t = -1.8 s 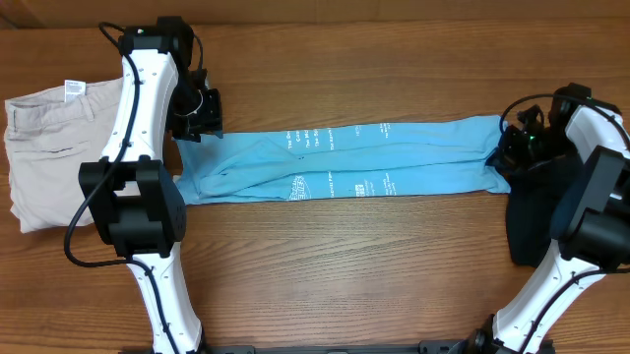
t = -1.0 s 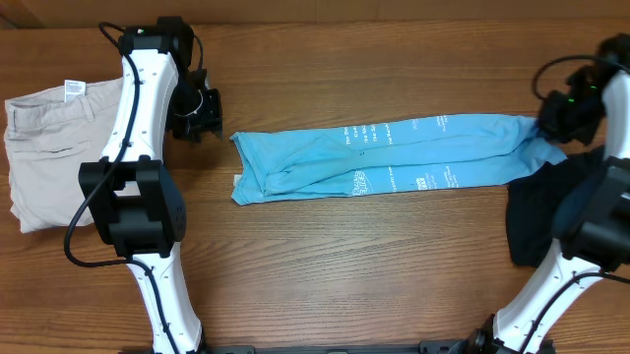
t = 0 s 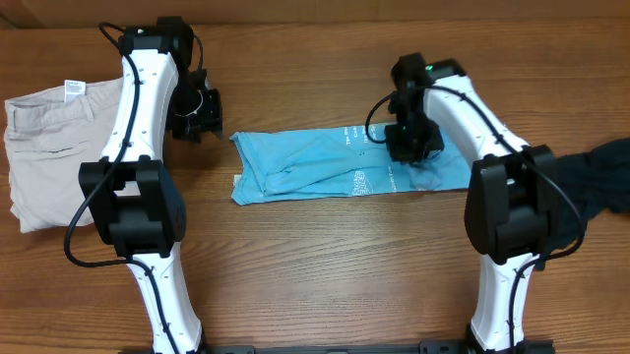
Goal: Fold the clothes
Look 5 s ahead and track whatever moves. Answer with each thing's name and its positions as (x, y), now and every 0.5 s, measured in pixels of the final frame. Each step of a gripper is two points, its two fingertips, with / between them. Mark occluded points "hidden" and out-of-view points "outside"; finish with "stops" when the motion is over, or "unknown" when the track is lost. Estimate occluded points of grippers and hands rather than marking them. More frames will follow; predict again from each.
robot's right gripper: (402, 164)/(402, 164) (395, 160)/(395, 160) (406, 150)/(406, 150) (390, 147)/(390, 147) (379, 148)/(387, 145) (412, 133)/(425, 132) (405, 144)/(418, 145) (390, 116)/(391, 116) (355, 123)/(371, 120) (376, 165)/(393, 163) (377, 176)/(389, 174)

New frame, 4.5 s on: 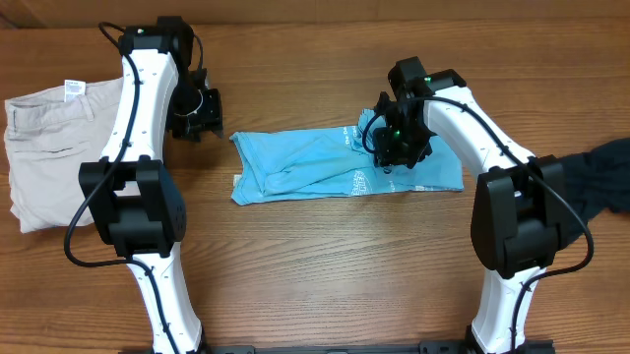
light blue t-shirt: (349, 160) (349, 160) (346, 163) (343, 164) (343, 164) (344, 164) (333, 162) (264, 152) (279, 157) (295, 162) (299, 163)
robot's left gripper: (201, 140)/(221, 135) (200, 141)/(221, 136) (200, 141)/(221, 136) (198, 143)/(223, 137) (210, 146)/(237, 139) (240, 174)/(265, 171) (247, 184)/(250, 183) (172, 124)/(176, 122) (254, 128)/(258, 128) (301, 129)/(304, 129) (322, 140)/(329, 141)
robot's right gripper: (376, 165)/(393, 163) (377, 176)/(389, 174) (364, 188)/(365, 187) (361, 190)/(373, 186) (394, 147)/(410, 144) (395, 147)/(411, 144) (395, 147)/(412, 144) (403, 144)/(421, 141) stops

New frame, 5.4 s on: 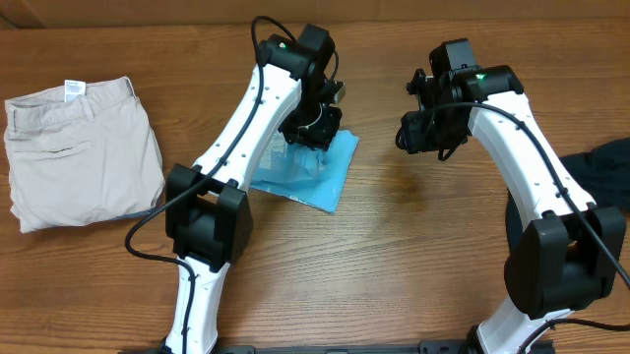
robot's left gripper: (320, 146)/(327, 148) (331, 155)/(349, 162) (272, 119)/(292, 121) (248, 135)/(269, 134) (247, 152)/(265, 152) (234, 163)/(254, 164) (234, 163)/(255, 163) (237, 165)/(257, 165) (235, 175)/(256, 175) (234, 168)/(242, 168) (242, 164)/(242, 164)
robot's right gripper: (403, 145)/(422, 143) (402, 145)/(422, 143) (378, 139)/(399, 133) (332, 148)/(351, 136) (356, 129)/(362, 126) (363, 163)/(377, 160) (328, 182)/(343, 177) (328, 210)/(334, 208) (336, 203)/(346, 198) (371, 186)/(382, 183) (388, 179)/(399, 178)

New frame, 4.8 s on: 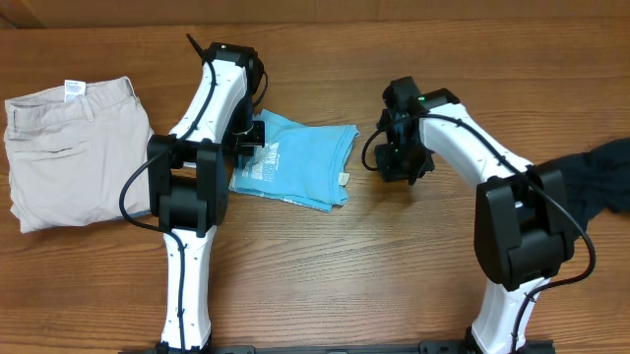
light blue t-shirt: (293, 160) (290, 154) (287, 148) (286, 146) (286, 146) (286, 146) (286, 146) (288, 145) (280, 151) (219, 140) (174, 126)
robot's left gripper: (239, 166)/(242, 165) (244, 146)/(244, 146) (224, 97)/(251, 90) (246, 135)/(269, 129) (237, 144)/(265, 141) (248, 167)/(274, 162) (256, 184)/(282, 173) (263, 175)/(280, 168) (255, 180)/(256, 180) (201, 130)/(201, 130) (156, 97)/(156, 97)
robot's right gripper: (386, 180)/(398, 178) (387, 179)/(399, 178) (387, 179)/(399, 178) (391, 179)/(403, 178) (405, 177)/(418, 177) stops

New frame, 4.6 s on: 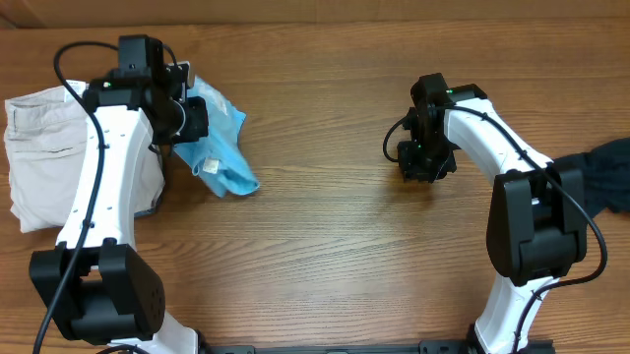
light blue t-shirt: (210, 138) (169, 124) (128, 111) (94, 111) (90, 118) (82, 123) (74, 127) (74, 127) (86, 128) (85, 131) (80, 133)
robot's left gripper: (199, 129)/(199, 129) (148, 94)/(148, 94) (95, 93)/(96, 93) (40, 103)/(40, 103) (39, 119)/(40, 118) (13, 138)/(18, 135) outside/(23, 119) (34, 70)/(53, 56) (112, 123)/(116, 106) (100, 124)/(100, 108) (51, 102)/(60, 86)

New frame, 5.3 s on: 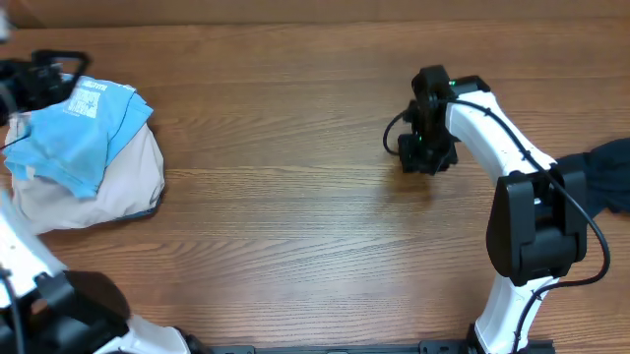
robot's left gripper: (61, 66)/(91, 58) (181, 83)/(235, 85) (179, 117)/(234, 117) (163, 160)/(221, 159) (158, 193)/(214, 187) (167, 197)/(220, 192) (175, 204)/(225, 201) (178, 210)/(227, 207) stops
robot's right gripper: (405, 171)/(420, 171) (402, 101)/(446, 104) (425, 95)/(472, 100) (438, 137)/(487, 141) (444, 152)/(494, 157) (441, 156)/(490, 161) (451, 166)/(503, 166) (445, 197)/(496, 189) (442, 203)/(494, 195) stops

